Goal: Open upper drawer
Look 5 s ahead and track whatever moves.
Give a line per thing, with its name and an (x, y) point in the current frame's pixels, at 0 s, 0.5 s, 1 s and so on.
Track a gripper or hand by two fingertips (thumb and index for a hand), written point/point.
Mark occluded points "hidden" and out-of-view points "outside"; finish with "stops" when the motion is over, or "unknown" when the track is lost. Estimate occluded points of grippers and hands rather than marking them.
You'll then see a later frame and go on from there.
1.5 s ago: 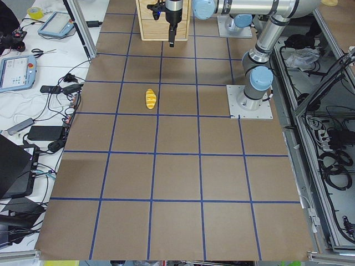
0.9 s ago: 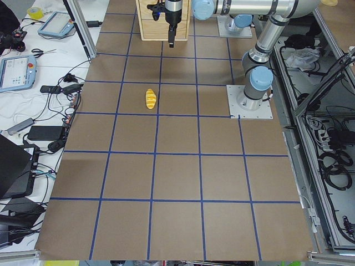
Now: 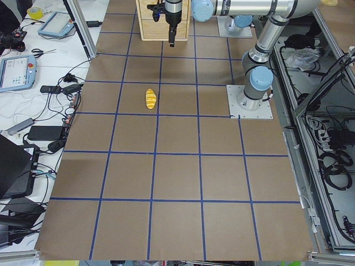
human hand: outside outside outside outside outside outside outside outside outside (301, 47)/(293, 54) (313, 72)/(303, 80)
robot's left gripper: (172, 47)/(174, 35) (167, 43)/(170, 31) (165, 31)/(167, 19) (167, 24)/(168, 12) (167, 22)/(168, 9) (168, 20)/(167, 7) (168, 20)/(167, 8) (168, 22)/(167, 10) (168, 24)/(167, 12) (168, 26)/(166, 14) (167, 26)/(166, 15)

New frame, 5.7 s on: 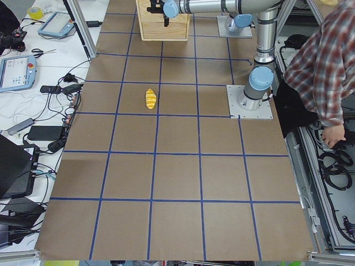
wooden drawer with black handle: (164, 8) (163, 9) (163, 11) (163, 13) (163, 15) (163, 16) stops
robot's left gripper: (166, 28)/(165, 16) (164, 30)/(163, 18) (163, 32)/(162, 20) (162, 33)/(162, 21) (160, 36)/(160, 24) (160, 37)/(159, 26) (159, 39)/(158, 27) (159, 39)/(158, 27) (161, 34)/(161, 22) (158, 29)/(158, 18) (153, 41)/(154, 30)

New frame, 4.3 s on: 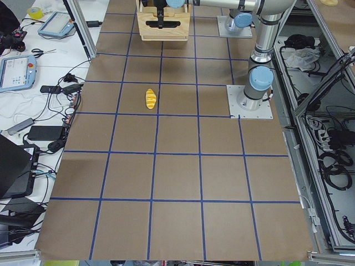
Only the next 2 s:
robot's left gripper: (161, 29)/(160, 17) (154, 36)/(155, 25) (155, 47)/(157, 35) (158, 49)/(159, 38) (158, 49)/(159, 38)

